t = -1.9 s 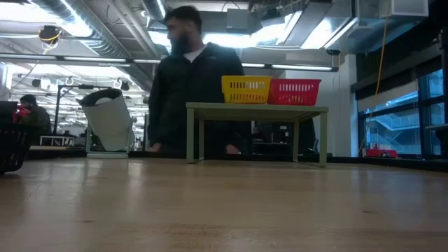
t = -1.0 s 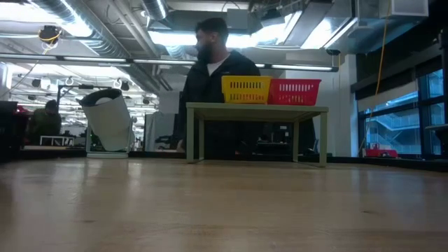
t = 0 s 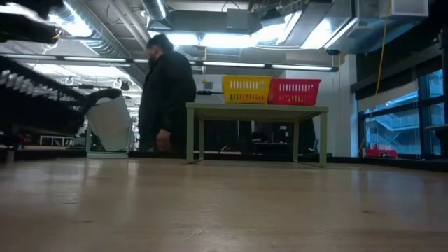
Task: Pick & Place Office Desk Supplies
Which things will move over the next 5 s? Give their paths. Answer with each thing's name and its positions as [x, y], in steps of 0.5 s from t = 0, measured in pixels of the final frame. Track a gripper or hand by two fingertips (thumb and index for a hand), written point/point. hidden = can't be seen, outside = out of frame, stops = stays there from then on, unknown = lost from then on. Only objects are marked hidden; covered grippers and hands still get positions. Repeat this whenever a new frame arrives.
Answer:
black plastic basket: [29, 100] [80, 85] [131, 69] [167, 74] [186, 83] [194, 84] [196, 84] stops
left gripper: outside outside [150, 60]/[147, 62] [166, 72]/[163, 74] [187, 80]/[185, 82] [196, 81]/[193, 84] [199, 82]/[196, 84] [202, 80]/[199, 83] stops
hand on the right: [158, 146]/[162, 152] [130, 146]/[135, 152] [103, 147]/[108, 151] [78, 146]/[85, 150] [57, 146]/[64, 150] [43, 147]/[50, 150] [33, 147]/[41, 150] [59, 148]/[65, 151] [46, 147]/[53, 150] [51, 147]/[58, 150] [55, 148]/[62, 150]

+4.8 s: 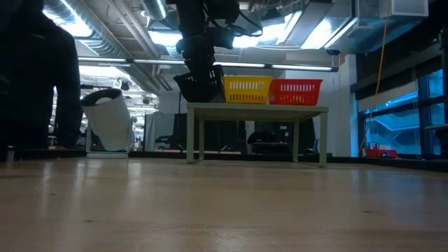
left gripper: [204, 82]/[202, 84] [207, 82]/[204, 84] [209, 82]/[206, 84] [211, 80]/[207, 81] [211, 70]/[208, 69] outside outside outside [111, 16]/[122, 37] [102, 25]/[113, 44] [101, 39]/[111, 55]
right gripper: outside outside outside outside outside outside outside [388, 0]/[376, 10] [387, 3]/[376, 19] [372, 34]/[365, 49] [361, 59]/[356, 71]
hand on the right: [55, 148]/[61, 150] [57, 148]/[63, 150] [59, 148]/[65, 150] [54, 130]/[57, 136] [25, 61]/[14, 75] [12, 60]/[5, 73] [10, 94]/[11, 103] [20, 146]/[27, 151] outside outside outside

